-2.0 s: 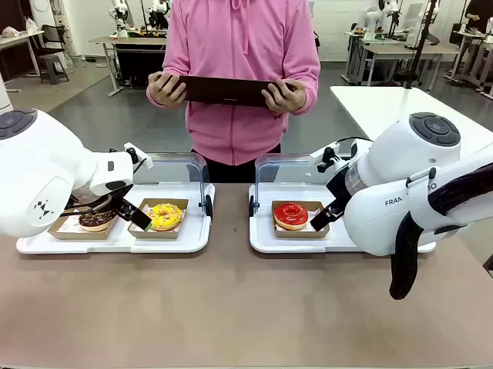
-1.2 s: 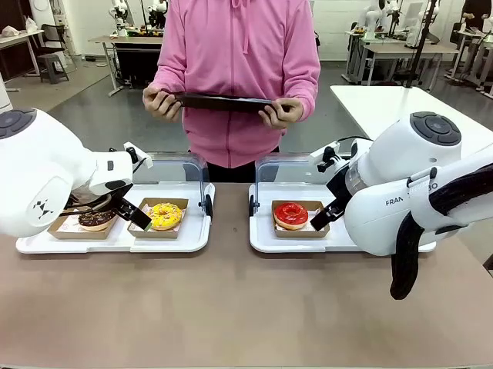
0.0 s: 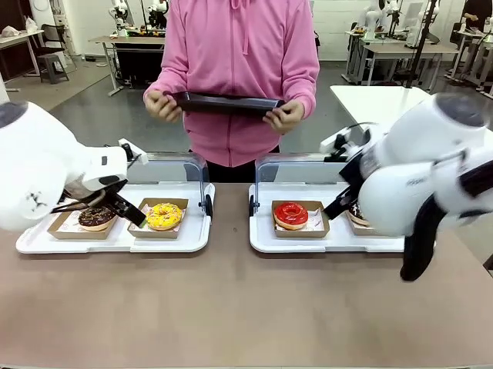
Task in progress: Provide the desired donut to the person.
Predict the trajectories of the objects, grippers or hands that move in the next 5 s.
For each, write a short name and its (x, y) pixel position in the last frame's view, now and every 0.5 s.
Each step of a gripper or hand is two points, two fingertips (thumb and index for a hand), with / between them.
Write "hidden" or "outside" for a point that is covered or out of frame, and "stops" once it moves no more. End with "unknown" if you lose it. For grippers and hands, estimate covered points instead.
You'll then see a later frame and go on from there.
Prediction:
dark brown serving tray: (225, 104) (222, 101) (226, 102) (225, 103) (225, 104) (225, 104) (224, 105) (225, 106) (224, 109) (216, 112) (213, 109)
hand on the left: (163, 95)/(171, 99) (163, 94)/(173, 98) (163, 95)/(173, 97) (163, 97)/(172, 99) (163, 99)/(171, 102) (163, 101)/(170, 104) (163, 103)/(169, 106) (164, 104)/(171, 108) (167, 110)/(172, 116) (163, 117)/(167, 125) (160, 115)/(165, 122)
hand on the right: (281, 107)/(273, 110) (281, 99)/(272, 102) (282, 101)/(274, 106) (281, 103)/(274, 107) (280, 104)/(273, 108) (279, 105)/(272, 110) (278, 106)/(272, 111) (279, 108)/(272, 112) (280, 123)/(281, 129) (282, 142)/(291, 152) (284, 141)/(291, 153)
robot's left gripper: (144, 225)/(120, 208) (94, 193)/(74, 178) (32, 179)/(18, 165) outside outside stops
robot's right gripper: (350, 198)/(325, 216) (421, 171)/(409, 194) (459, 175)/(450, 197) (461, 172)/(454, 194) (460, 162)/(453, 185) (465, 154)/(455, 175) (463, 153)/(453, 174) (462, 149)/(452, 172) (468, 151)/(457, 173) stops

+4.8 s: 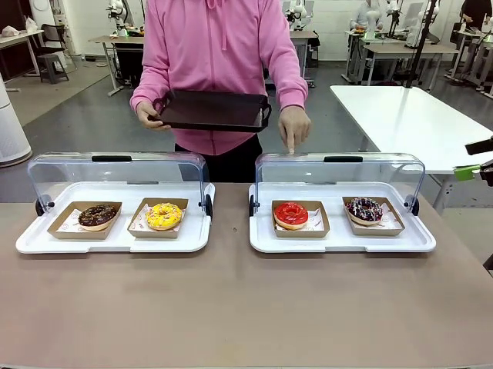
dark brown serving tray: (212, 111) (215, 108) (219, 105) stops
hand on the left: (159, 116)/(163, 124) (162, 112)/(166, 119) (164, 108)/(169, 115) stops
hand on the right: (284, 141)/(291, 153) (284, 141)/(291, 153) (284, 141)/(291, 153) (281, 145)/(291, 153) (276, 144)/(291, 153) (273, 142)/(291, 153) (278, 143)/(291, 153) stops
robot's right gripper: (467, 151)/(456, 174) (467, 151)/(456, 174) (467, 151)/(456, 174) (455, 149)/(447, 175) (343, 177)/(347, 213) (323, 203)/(329, 236) (323, 203)/(329, 236) (314, 209)/(319, 240) (313, 210)/(319, 239) (316, 217)/(320, 236) (318, 230)/(319, 234)

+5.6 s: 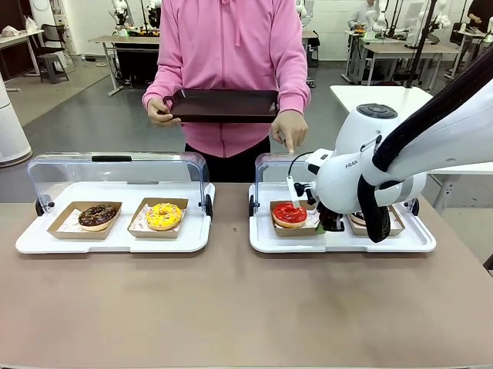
dark brown serving tray: (222, 106) (222, 106) (222, 105) (223, 107) (225, 111) (230, 130) (232, 140) stops
red glazed donut in paper box: (297, 218) (313, 210) (330, 188) (339, 172) (336, 177) stops
hand on the left: (168, 111)/(173, 117) (164, 110)/(168, 116) (166, 107)/(166, 116) (171, 105)/(167, 116) (177, 105)/(169, 114) (172, 120)/(164, 130) (168, 127)/(161, 139) (166, 125)/(163, 138) stops
hand on the right: (281, 143)/(291, 153) (277, 128)/(274, 137) (277, 108)/(274, 121) (279, 97)/(281, 112) (279, 105)/(284, 112) (291, 124)/(298, 133) (298, 132)/(305, 143) (300, 133)/(306, 144) stops
robot's right gripper: (321, 231)/(321, 231) (349, 233)/(350, 233) (370, 195)/(370, 196) (377, 194)/(377, 194) stops

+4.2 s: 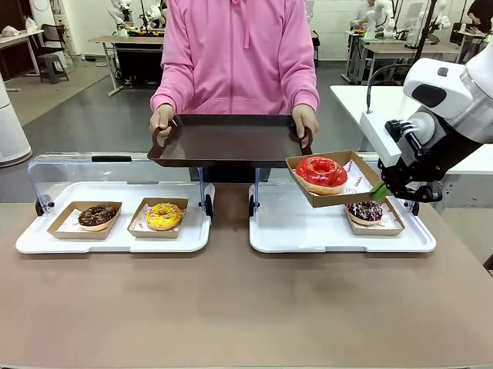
dark brown serving tray: (230, 141) (230, 141) (230, 141) (230, 141) (230, 141) (230, 141) (230, 141) (230, 140) (228, 135) (226, 127) (225, 120)
red glazed donut in paper box: (336, 178) (336, 178) (336, 178) (318, 168) (278, 143) (258, 129) (260, 131) (262, 138) (261, 133) (259, 124) (256, 117)
hand on the left: (163, 127)/(163, 137) (163, 127)/(163, 137) (163, 127)/(163, 137) (163, 127)/(163, 137) (163, 127)/(163, 136) (163, 127)/(163, 136) (163, 127)/(163, 136) (163, 127)/(163, 136) (164, 122)/(164, 131) (167, 114)/(166, 124) (169, 109)/(166, 117)
robot's right gripper: (375, 196)/(375, 196) (375, 196)/(375, 196) (375, 196)/(375, 196) (374, 194)/(374, 195) (300, 148)/(300, 149) (283, 140)/(283, 140) (282, 145)/(282, 146) (286, 132)/(287, 160) (288, 124)/(289, 150) stops

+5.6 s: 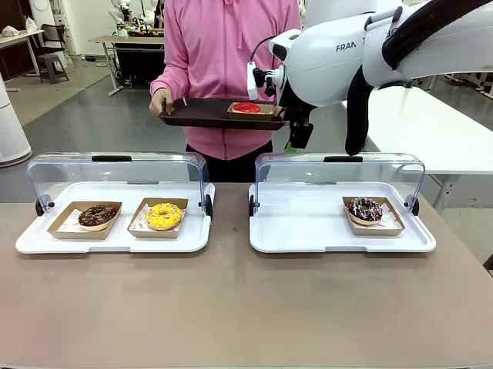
dark brown serving tray: (223, 114) (221, 113) (221, 113) (221, 113) (223, 114) (229, 115) (234, 116) (240, 116) (241, 115) (234, 116) (226, 116)
red glazed donut in paper box: (252, 111) (250, 110) (250, 110) (249, 111) (251, 112) (256, 113) (261, 114) (268, 113) (269, 112) (262, 114) (254, 115)
hand on the left: (169, 105)/(162, 112) (169, 107)/(161, 112) (169, 107)/(161, 112) (168, 107)/(160, 112) (169, 107)/(161, 112) (175, 107)/(167, 112) (181, 106)/(173, 111) (186, 106)/(178, 111) (186, 106)/(178, 112) (179, 107)/(171, 112) (172, 108)/(163, 113)
hand on the right: (275, 115)/(282, 119) (274, 117)/(284, 121) (274, 117)/(284, 121) (273, 117)/(284, 121) (281, 120)/(291, 124) (312, 129)/(324, 135) (343, 139)/(356, 147) (356, 143)/(369, 151) stops
robot's right gripper: (288, 121)/(289, 151) (337, 105)/(341, 134) (445, 142)/(446, 169) (468, 142)/(458, 163) (477, 135)/(462, 154) (472, 133)/(458, 152) (474, 133)/(459, 152) (474, 133)/(459, 152) (474, 133)/(459, 152) (474, 133)/(459, 152) (432, 139)/(420, 171)

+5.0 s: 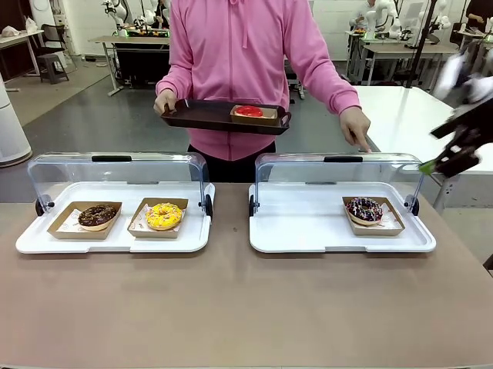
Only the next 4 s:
white-sprinkled chocolate donut in paper box: (372, 215) (372, 215) (372, 215) (372, 215) (372, 215) (372, 215) (373, 215) (375, 215) (382, 212)
robot's right gripper: (432, 139)/(420, 171) (399, 190)/(400, 222) (395, 218)/(399, 248) (395, 220)/(401, 250) (392, 213)/(397, 242) (389, 226)/(391, 236) (391, 231)/(392, 235) (393, 233)/(393, 233) (400, 227)/(400, 228)

